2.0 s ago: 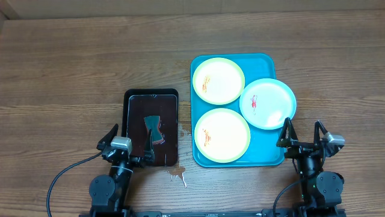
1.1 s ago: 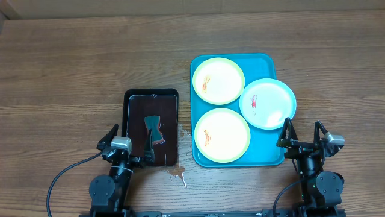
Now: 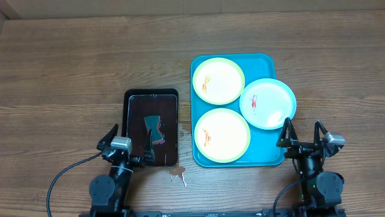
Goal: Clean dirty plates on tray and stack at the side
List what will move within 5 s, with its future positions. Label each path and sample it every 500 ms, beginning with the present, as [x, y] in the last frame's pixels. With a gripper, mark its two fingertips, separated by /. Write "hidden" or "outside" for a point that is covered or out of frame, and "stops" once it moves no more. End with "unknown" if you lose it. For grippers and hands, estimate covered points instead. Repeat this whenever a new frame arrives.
robot's left gripper: [117, 126]/[149, 130] [117, 126]/[149, 130] [117, 126]/[149, 130] [117, 126]/[149, 130] [117, 126]/[149, 130] [118, 126]/[149, 130] [118, 126]/[149, 130] [120, 124]/[151, 130] [117, 116]/[153, 129] [121, 104]/[154, 108] [132, 115]/[162, 113]
robot's right gripper: [288, 119]/[318, 122] [288, 119]/[318, 122] [288, 119]/[318, 122] [288, 119]/[318, 122] [288, 119]/[318, 122] [288, 119]/[318, 122] [288, 119]/[318, 122] [287, 118]/[317, 120] [278, 123]/[308, 116] [273, 95]/[305, 97] [247, 124]/[269, 126]

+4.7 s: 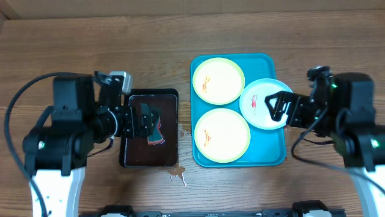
green and red sponge: [154, 130] [154, 130] [154, 130] [154, 130] [154, 131] [153, 131] [153, 131] [152, 132] [164, 124] [179, 114] [194, 107]
robot's left gripper: [128, 112]/[159, 113] [131, 115]/[161, 114] [123, 118]/[155, 117] [131, 130]/[154, 125] [146, 136]/[159, 135] [152, 136]/[152, 136] [142, 130]/[159, 127] [150, 131]/[150, 131] [147, 114]/[147, 114] [149, 112]/[149, 112] [209, 103]/[209, 103]
robot's right gripper: [265, 104]/[295, 107] [246, 140]/[265, 143] [248, 133]/[253, 133] stops

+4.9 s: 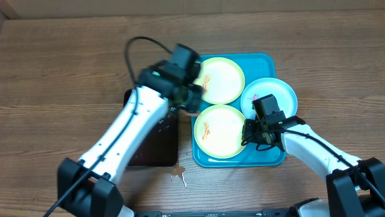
yellow plate: [221, 131] [221, 131] [221, 131] [221, 131] [221, 130] [221, 128] [221, 129] [221, 130] [221, 130] [220, 128] [218, 118]
green and red sponge: [191, 105] [203, 113] [215, 120] [222, 125] [216, 124] [209, 122] [228, 125] [214, 137] [197, 124] [154, 120] [152, 128]
robot's left gripper: [195, 101]/[195, 101] [219, 126]/[219, 126] [199, 125]/[199, 125] [233, 129]/[233, 129] [215, 140]/[215, 140] [203, 123]/[203, 123] [232, 123]/[232, 123] [212, 136]/[212, 136] [194, 120]/[194, 120] [149, 122]/[149, 122] [137, 131]/[152, 127]
robot's right gripper: [251, 133]/[251, 133] [251, 133]/[251, 133] [251, 134]/[251, 134] [251, 134]/[251, 134] [251, 134]/[251, 134] [251, 135]/[251, 135] [251, 135]/[251, 135] [251, 135]/[251, 135] [251, 135]/[251, 135] [251, 135]/[251, 136] [259, 140]/[259, 140]

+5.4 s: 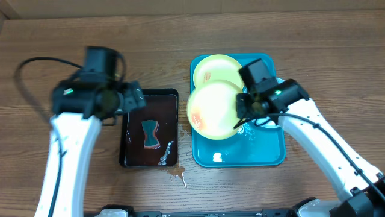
yellow plate: [216, 110] [196, 108] [176, 106] [156, 104] [155, 105] [154, 107] [154, 107] [155, 107] [158, 109] [227, 64] [335, 85]
robot's left gripper: [104, 110]/[136, 97] [84, 110]/[118, 92] [84, 114]/[118, 97] stops
robot's right gripper: [246, 106]/[247, 106] [193, 111]/[193, 111] [186, 112]/[186, 112] [185, 101]/[185, 101] [179, 104]/[179, 104] [177, 104]/[177, 104] [177, 104]/[177, 104] [183, 98]/[183, 98] [185, 103]/[185, 103] [252, 71]/[252, 71] [377, 108]/[377, 108]

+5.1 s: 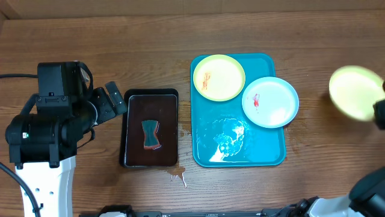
yellow plate: [358, 93] [334, 108] [319, 117] stops
light blue plate: [270, 102] [270, 102] [270, 102] [270, 102] [259, 111] [245, 121] [231, 131] [229, 133] stops
robot's left gripper: [84, 114]/[118, 97] [84, 114]/[118, 97] [84, 114]/[118, 97] [84, 114]/[118, 97] [84, 114]/[118, 97] [84, 114]/[118, 97] [85, 109]/[119, 92] [121, 127]/[148, 119] [145, 135]/[153, 133] [146, 136]/[153, 134] [149, 134]/[156, 133]
robot's right gripper: [377, 120]/[377, 120] [336, 138]/[338, 142] [315, 102]/[327, 112] [293, 94]/[307, 99] [299, 111]/[299, 111] [277, 116]/[277, 116] [261, 132]/[267, 132] [265, 116]/[271, 116] [262, 118]/[268, 119] [267, 121]/[271, 122] [267, 129]/[270, 130]

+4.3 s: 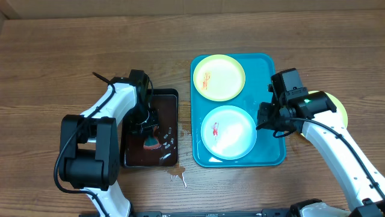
green and red sponge: [151, 136] [151, 137] [151, 139] [151, 136] [150, 126] [151, 118] [157, 114] [177, 107] [215, 115] [215, 128] [219, 127]
robot's left gripper: [150, 135]/[150, 135] [142, 137]/[153, 135] [149, 139]/[154, 138] [148, 138]/[149, 138] [147, 129]/[147, 129] [149, 115]/[149, 115] [158, 113]/[158, 113] [168, 107]/[168, 107] [222, 116]/[222, 116] [207, 127]/[207, 127] [223, 126]/[223, 126]
robot's right gripper: [264, 121]/[268, 121] [269, 127]/[273, 128] [265, 127]/[268, 128] [264, 127]/[268, 127] [269, 118]/[272, 119] [265, 120]/[270, 121] [257, 127]/[262, 127] [255, 133]/[255, 133] stops

